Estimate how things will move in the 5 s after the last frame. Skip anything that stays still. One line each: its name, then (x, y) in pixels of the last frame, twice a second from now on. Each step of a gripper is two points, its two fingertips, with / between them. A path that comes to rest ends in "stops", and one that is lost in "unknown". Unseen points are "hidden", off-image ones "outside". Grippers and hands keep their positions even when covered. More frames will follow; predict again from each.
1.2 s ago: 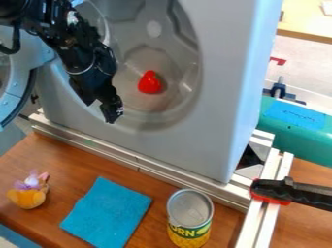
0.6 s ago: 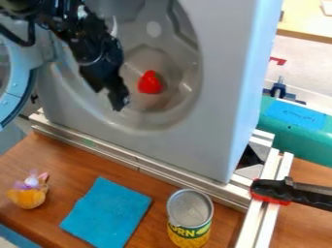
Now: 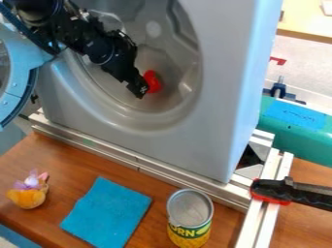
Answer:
red toy strawberry: (150, 83) (152, 81) (152, 83) (136, 88) (100, 102) (60, 127) (60, 149) (65, 170) (63, 174) (59, 182) (58, 185)
black robot gripper: (122, 82)/(141, 97) (130, 81)/(144, 93) (140, 83)/(155, 93) (127, 89)/(143, 98) (89, 103)/(109, 115) (48, 127)/(69, 142) (48, 149)/(69, 163) (54, 170)/(74, 183) (52, 175)/(71, 186) (48, 174)/(72, 186) (41, 154)/(69, 166)

